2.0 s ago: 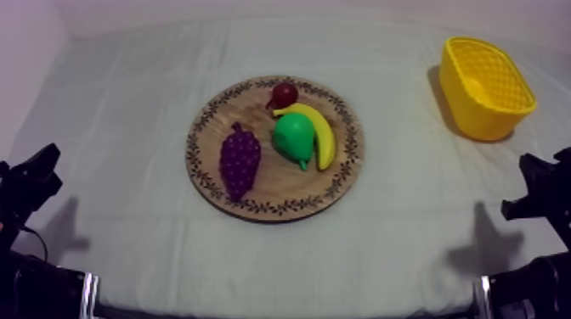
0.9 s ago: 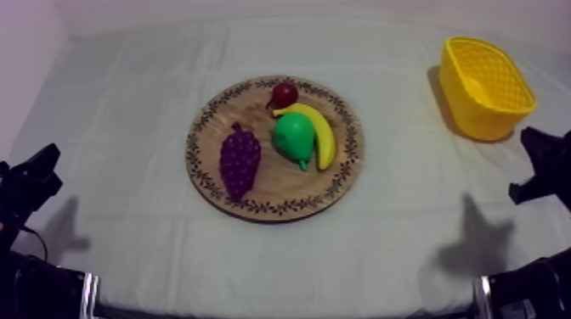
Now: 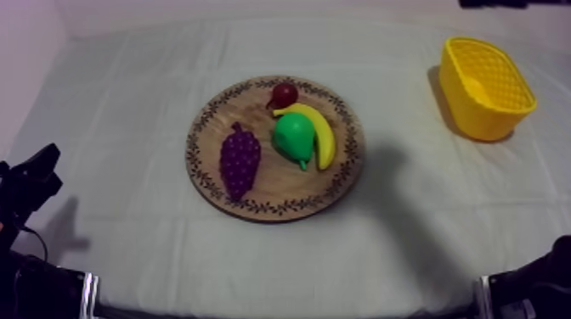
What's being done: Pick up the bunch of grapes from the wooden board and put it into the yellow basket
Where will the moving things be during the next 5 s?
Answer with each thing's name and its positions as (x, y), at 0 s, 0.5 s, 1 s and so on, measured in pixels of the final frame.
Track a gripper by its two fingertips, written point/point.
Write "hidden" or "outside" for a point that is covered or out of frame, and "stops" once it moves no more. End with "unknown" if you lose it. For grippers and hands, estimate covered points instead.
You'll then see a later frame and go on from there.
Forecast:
purple bunch of grapes: (240, 162) (240, 162) (240, 162) (240, 162) (240, 162) (240, 162) (240, 162) (240, 162) (247, 153) (266, 130) (320, 94)
robot's right gripper: outside outside outside (241, 29)/(241, 29) (217, 74)/(268, 59) (204, 92)/(280, 69) (214, 140)/(277, 116) (212, 159)/(270, 137) (223, 159)/(264, 144) (231, 139)/(271, 123) (301, 82)/(340, 66)

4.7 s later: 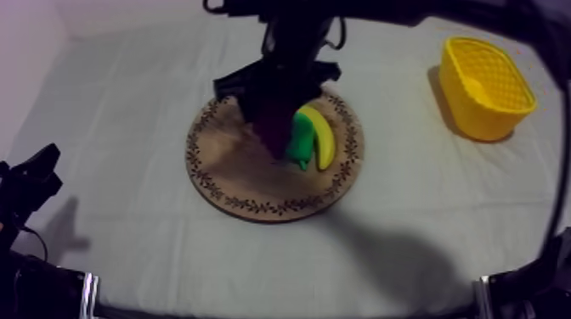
purple bunch of grapes: (273, 120) (351, 77) (429, 33) (483, 16) (501, 39) (494, 56) (487, 72) (481, 89) stops
robot's right gripper: (249, 116)/(290, 100) (342, 61)/(379, 45) (427, 4)/outside outside (484, 27)/(514, 30) (481, 54)/(513, 55) (475, 49)/(518, 50) (515, 35)/(554, 40) (546, 55)/outside (550, 104)/outside (538, 151)/(549, 148)

